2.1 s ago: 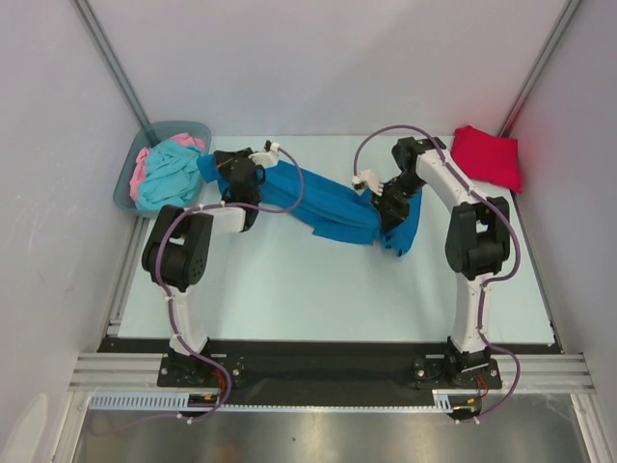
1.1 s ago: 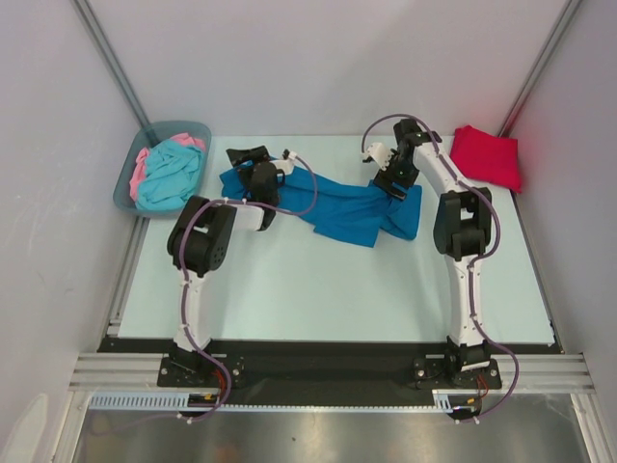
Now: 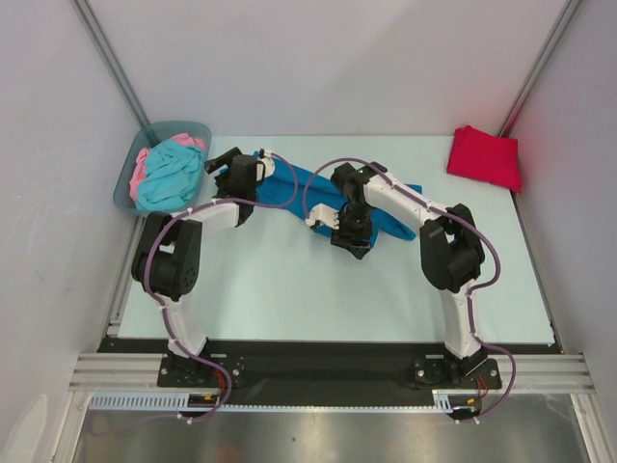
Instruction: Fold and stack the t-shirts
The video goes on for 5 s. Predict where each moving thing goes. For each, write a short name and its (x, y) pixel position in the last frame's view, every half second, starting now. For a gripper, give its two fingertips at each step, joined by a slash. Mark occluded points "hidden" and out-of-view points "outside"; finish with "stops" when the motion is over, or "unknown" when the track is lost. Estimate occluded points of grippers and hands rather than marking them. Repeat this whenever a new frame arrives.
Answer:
robot's left gripper: (207, 163)/(223, 183) (204, 162)/(221, 182) (204, 162)/(221, 182) (203, 157)/(220, 177) (204, 154)/(221, 173) (207, 149)/(224, 168) (210, 151)/(227, 171) (211, 152)/(228, 172) (212, 153)/(229, 173) (217, 160)/(230, 182) (223, 168)/(233, 190)
robot's right gripper: (359, 258)/(359, 243) (359, 249)/(361, 234) (361, 242)/(362, 235) (366, 238)/(366, 238) (380, 224)/(380, 224) (396, 206)/(396, 206) (385, 199)/(385, 197) (388, 187)/(391, 178) (389, 217)/(391, 207) (375, 224)/(375, 213) (375, 220)/(376, 209)

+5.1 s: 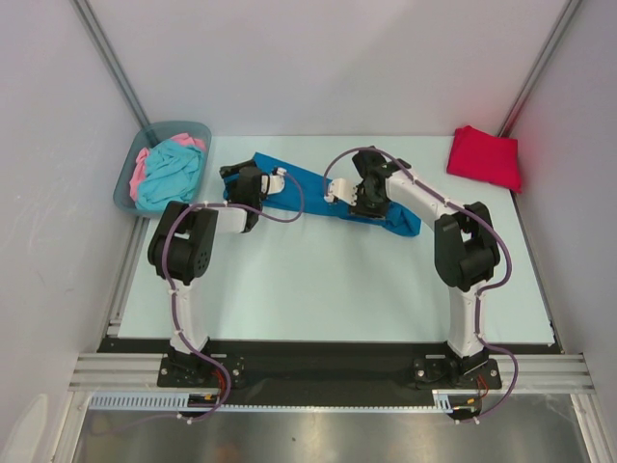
robot's left gripper: (223, 168)/(233, 190) (224, 180)/(232, 203) (217, 170)/(225, 193) (220, 172)/(227, 195) (223, 176)/(229, 198) (226, 182)/(226, 182) (224, 172)/(229, 188) (232, 183)/(232, 183) (238, 186)/(238, 186) (241, 184)/(241, 184) (245, 176)/(245, 176)
robot's right gripper: (375, 219)/(376, 208) (373, 214)/(374, 203) (370, 213)/(371, 202) (370, 213)/(371, 201) (369, 211)/(370, 200) (369, 210)/(371, 199) (379, 211)/(379, 211) (398, 223)/(398, 223) (405, 227)/(405, 227) (410, 216)/(410, 216) (414, 200)/(414, 200)

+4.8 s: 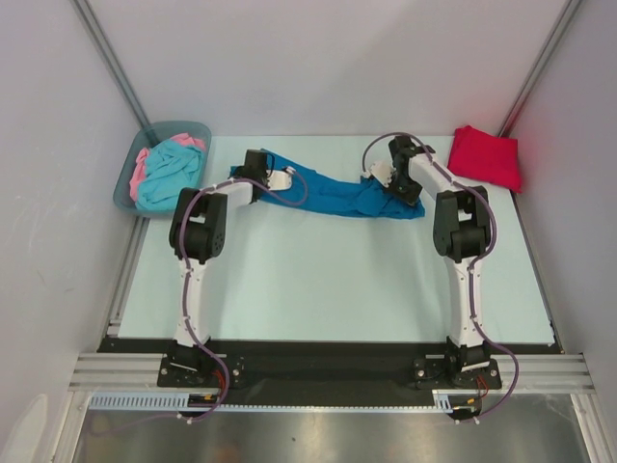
blue t-shirt: (329, 189) (330, 175) stops
robot's left gripper: (244, 178)/(244, 178) (246, 170)/(246, 170) (243, 169)/(243, 173) (234, 156)/(238, 172) (231, 165)/(236, 181) (230, 166)/(235, 182) (233, 164)/(238, 180) (233, 164)/(238, 180) (233, 164)/(238, 180) (233, 161)/(238, 177) (236, 159)/(241, 174)
robot's right gripper: (412, 206)/(412, 206) (419, 181)/(419, 181) (418, 185)/(426, 174) (411, 185)/(419, 172) (408, 165)/(417, 153) (408, 164)/(419, 158) (399, 171)/(409, 165) (396, 171)/(403, 167) (396, 174)/(402, 170) (399, 175)/(399, 175) (397, 168)/(397, 168)

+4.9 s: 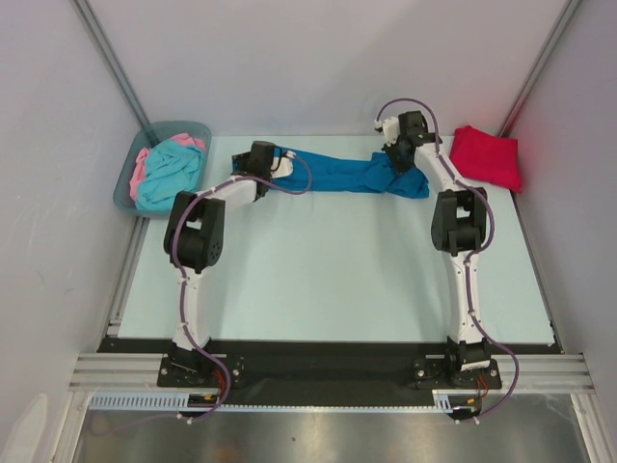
robot's left gripper: (235, 159)/(240, 174) (238, 160)/(242, 176) (241, 175)/(243, 193) (240, 158)/(244, 179) (231, 141)/(243, 163) (234, 170)/(246, 189) (236, 172)/(243, 181) (235, 173)/(242, 182) (234, 171)/(241, 180) (234, 173)/(241, 183) (237, 178)/(239, 181)
robot's right gripper: (398, 170)/(398, 170) (397, 155)/(397, 155) stops

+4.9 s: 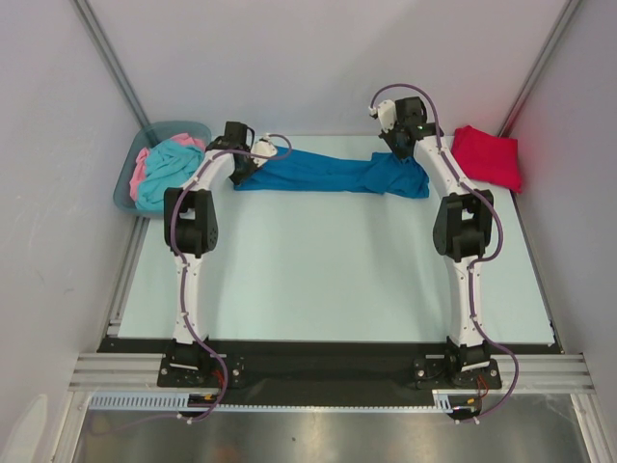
blue t-shirt: (332, 173) (332, 173) (330, 172) (327, 168) (317, 169) (319, 185) (322, 199) (325, 214) (327, 228) (326, 234) (327, 238)
robot's left gripper: (236, 176)/(240, 182) (237, 180)/(237, 180) (226, 147)/(226, 147) (216, 135)/(216, 135) (203, 127)/(203, 127) (221, 182)/(221, 182) (227, 232)/(227, 232) (220, 252)/(220, 252) (213, 264)/(213, 264) (208, 267)/(208, 267) (204, 268)/(201, 275)
robot's right gripper: (400, 152)/(400, 152) (400, 152)/(400, 152) (407, 153)/(407, 153) (438, 144)/(438, 144) (439, 145)/(439, 145) (419, 214)/(419, 214) (407, 266)/(407, 266) (431, 298)/(431, 298) (445, 318)/(445, 318) (451, 324)/(451, 324) (457, 331)/(451, 312)

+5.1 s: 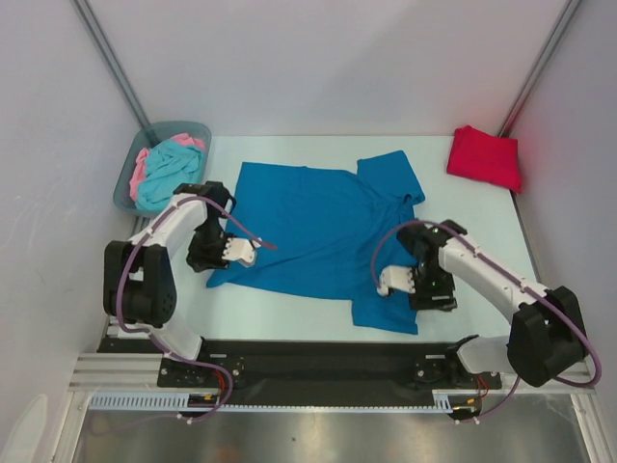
blue t-shirt: (327, 239) (327, 239) (327, 239) (327, 239) (327, 239) (327, 239) (327, 239) (329, 238) (342, 231) (351, 223) (351, 223)
robot's left gripper: (203, 258)/(198, 272) (214, 186)/(217, 208) (238, 164)/(244, 185) (244, 153)/(251, 174) (244, 153)/(251, 174) (248, 153)/(254, 175) (251, 153)/(257, 175) (253, 152)/(258, 174) (255, 155)/(260, 177) (258, 156)/(263, 178) (260, 160)/(263, 181)
robot's right gripper: (448, 311)/(443, 289) (430, 200)/(439, 192) (429, 171)/(432, 169) (406, 183)/(410, 180) (418, 188)/(427, 185) (417, 196)/(429, 194) (415, 199)/(423, 199) (421, 198)/(422, 198) (431, 178)/(431, 178) (424, 165)/(434, 153) (420, 169)/(425, 164)

